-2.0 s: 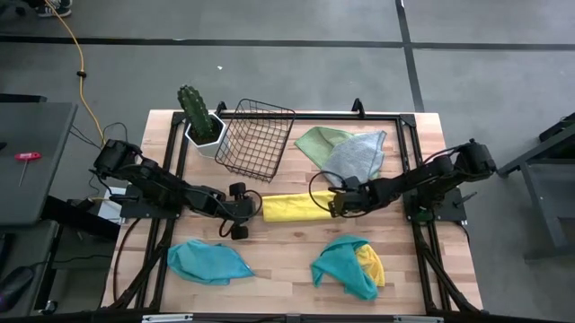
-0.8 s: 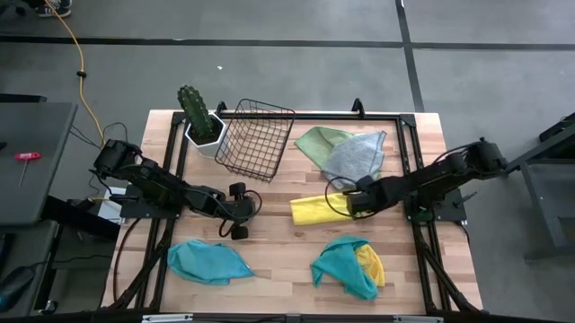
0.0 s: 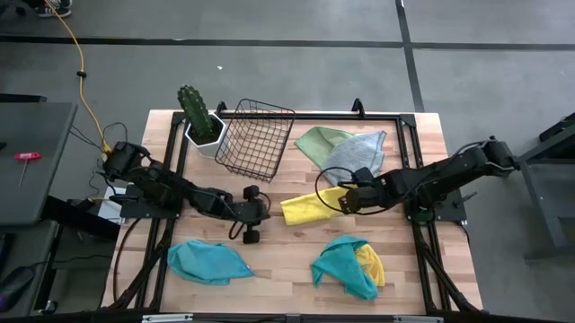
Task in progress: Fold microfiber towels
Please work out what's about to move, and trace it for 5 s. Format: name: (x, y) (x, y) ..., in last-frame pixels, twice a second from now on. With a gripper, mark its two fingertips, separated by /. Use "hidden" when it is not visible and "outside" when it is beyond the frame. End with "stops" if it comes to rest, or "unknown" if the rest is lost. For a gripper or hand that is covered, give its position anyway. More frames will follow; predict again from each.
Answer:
yellow microfiber towel: (315, 205) (308, 206) (298, 207) (297, 207) (295, 207) (293, 206) (296, 205) (298, 206) (296, 205) (294, 205) (293, 209)
robot's left gripper: (270, 217)/(270, 217) (281, 220)/(281, 220) (280, 220)/(280, 220) (280, 220)/(280, 220) (280, 219)/(280, 219) (270, 217)/(270, 217) (283, 214)/(283, 214) (290, 210)/(290, 210) (284, 208)/(284, 208) (285, 212)/(285, 212) (282, 223)/(282, 223)
robot's right gripper: (352, 196)/(352, 196) (337, 201)/(337, 201) (310, 206)/(310, 206) (294, 210)/(295, 210) (283, 211)/(287, 208) (292, 202)/(299, 192) (300, 210)/(307, 199) (302, 216)/(308, 205) (304, 213)/(309, 201) (300, 196)/(306, 185) (302, 198)/(308, 187)

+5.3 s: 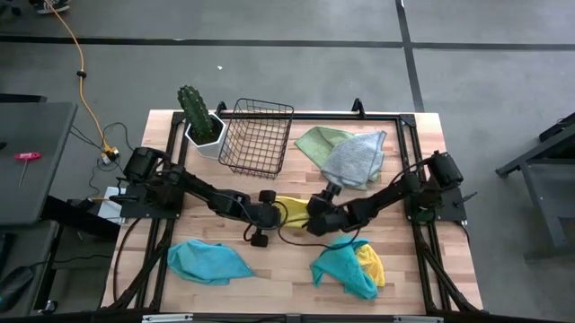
yellow microfiber towel: (292, 211) (293, 207) (293, 206) (293, 206) (292, 206) (291, 206) (291, 207) (290, 205) (287, 204) (280, 204) (279, 203)
robot's left gripper: (277, 223)/(277, 223) (282, 217)/(282, 217) (287, 202)/(287, 202) (285, 199)/(285, 199) (285, 199)/(285, 199) (285, 199)/(285, 199) (284, 198)/(284, 198) (281, 196)/(281, 196) (268, 212)/(268, 212) (250, 226)/(250, 226) (251, 215)/(251, 215)
robot's right gripper: (307, 206)/(312, 195) (309, 199)/(314, 187) (302, 195)/(306, 183) (305, 191)/(310, 180) (305, 193)/(311, 182) (301, 212)/(305, 200) (306, 215)/(309, 203) (305, 209)/(311, 198) (308, 208)/(317, 202) (295, 208)/(304, 204) (292, 203)/(301, 201)

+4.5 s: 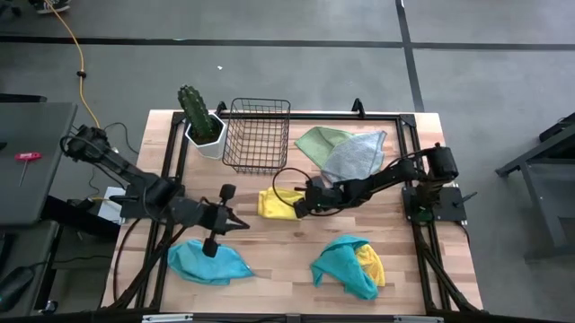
yellow microfiber towel: (280, 204) (279, 203) (279, 203) (274, 186) (263, 150) (265, 144) (278, 153) (295, 157) (277, 168) (276, 172) (285, 172)
black wire basket: (257, 136) (257, 136) (257, 136) (257, 136) (257, 136) (257, 136) (261, 137) (279, 142) (278, 146) (273, 151) (273, 155)
robot's left gripper: (250, 226)/(250, 226) (251, 215)/(251, 215) (243, 204)/(243, 204) (226, 198)/(226, 198) stops
robot's right gripper: (295, 208)/(304, 204) (292, 203)/(301, 201) (296, 201)/(297, 201) (286, 187)/(286, 187) (269, 134)/(269, 134) (270, 133)/(270, 133) (283, 143)/(283, 143) (298, 150)/(298, 150) (283, 175)/(283, 175) (258, 184)/(258, 184) (289, 163)/(289, 163)

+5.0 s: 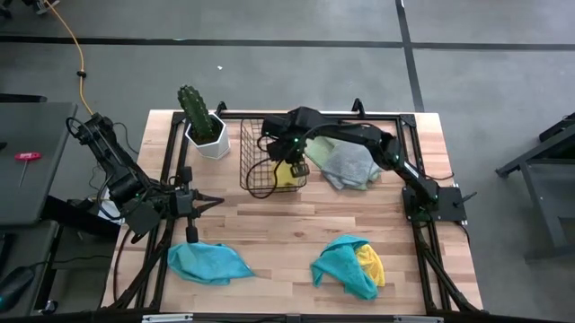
yellow microfiber towel: (285, 172) (286, 171) (287, 175) (284, 168) (282, 162) (281, 156) (281, 152) stops
robot's left gripper: (225, 200)/(225, 200) (225, 199)/(225, 199) (225, 199)/(225, 199) (225, 199)/(225, 199) (225, 200)/(225, 200) (225, 200)/(225, 200) (224, 201)/(224, 201) (225, 201)/(225, 201) (242, 204)/(242, 204) (262, 204)/(262, 204) (264, 194)/(264, 194)
robot's right gripper: (289, 163)/(289, 163) (287, 161)/(287, 161) (291, 169)/(291, 169) (286, 149)/(286, 149) (286, 145)/(286, 144) (288, 138)/(287, 129) (280, 148)/(281, 138) (292, 170)/(294, 161) (302, 167)/(305, 159) (303, 159)/(306, 151) (303, 157)/(307, 150)

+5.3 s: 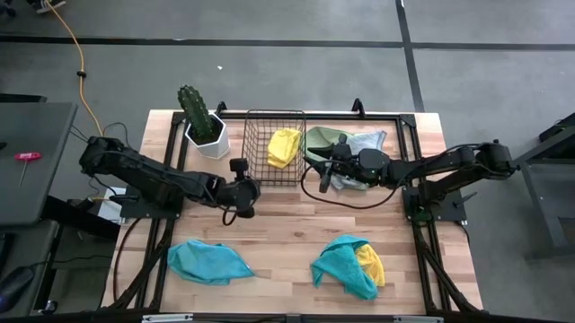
robot's left gripper: (260, 181)/(260, 181) (262, 187)/(262, 187) (252, 207)/(252, 207) stops
robot's right gripper: (303, 157)/(307, 150) (303, 157)/(307, 150) (324, 181)/(328, 174) (356, 185)/(363, 182) (361, 182)/(368, 181) (351, 179)/(357, 178) (347, 178)/(354, 176) (345, 187)/(351, 186) (349, 184)/(355, 183) (344, 182)/(350, 180) (347, 176)/(347, 176)

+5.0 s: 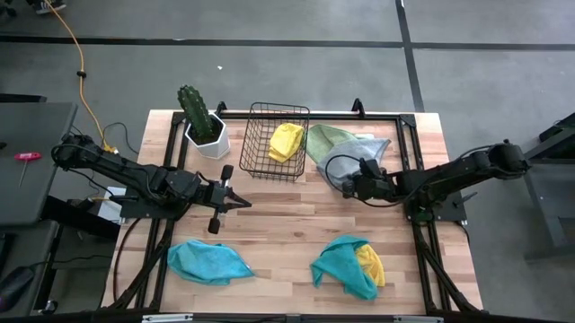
gray microfiber towel: (352, 162) (338, 196) (309, 226) (302, 232) (302, 232) (301, 232) (295, 228) (291, 226) (289, 226) (287, 227) (284, 228)
robot's left gripper: (252, 206)/(252, 206) (252, 206)/(252, 206) (251, 210)/(251, 211) (270, 203)/(270, 213) (275, 197)/(276, 212) (273, 200)/(274, 206) (267, 203)/(267, 203) (261, 213)/(261, 213) (261, 212)/(261, 212) (261, 213)/(261, 213) (253, 211)/(253, 211)
robot's right gripper: (347, 176)/(347, 176) (321, 181)/(321, 181) (283, 211)/(283, 211) (275, 212)/(275, 212) (272, 212)/(272, 212) (273, 212)/(273, 212) (286, 212)/(288, 207) (296, 251)/(296, 239) (297, 270)/(295, 258) (301, 260)/(301, 250) (304, 251)/(304, 250)

